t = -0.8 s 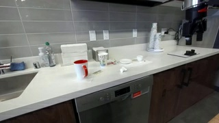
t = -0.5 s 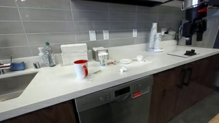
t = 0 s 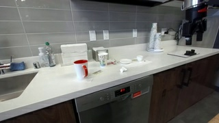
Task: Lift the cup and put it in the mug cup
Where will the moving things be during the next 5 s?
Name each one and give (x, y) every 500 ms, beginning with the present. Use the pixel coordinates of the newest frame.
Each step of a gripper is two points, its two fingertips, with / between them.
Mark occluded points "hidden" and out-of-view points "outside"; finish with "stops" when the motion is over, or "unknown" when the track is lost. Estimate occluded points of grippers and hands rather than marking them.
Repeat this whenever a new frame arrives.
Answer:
gripper: (199, 41)/(189, 45) (198, 41)/(189, 45) (173, 34)/(164, 35) (142, 31)/(133, 32) (123, 37)/(114, 39) (115, 40)/(107, 42) (114, 41)/(107, 42) (108, 45)/(102, 48) (105, 50)/(100, 54) (103, 53)/(99, 57) (102, 55)/(100, 57)

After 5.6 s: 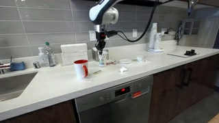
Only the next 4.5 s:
patterned paper cup: (103, 59) (94, 52) (87, 48) (84, 49) (81, 51) (81, 61) (81, 66) stops
gripper: (101, 54)/(101, 54) (93, 45)/(93, 45) (85, 39)/(84, 39) (82, 41)/(82, 41) (79, 43)/(79, 43) (79, 45)/(78, 46) (84, 39)/(80, 41) (101, 34)/(93, 34) (113, 34)/(104, 35) (112, 34)/(103, 35)

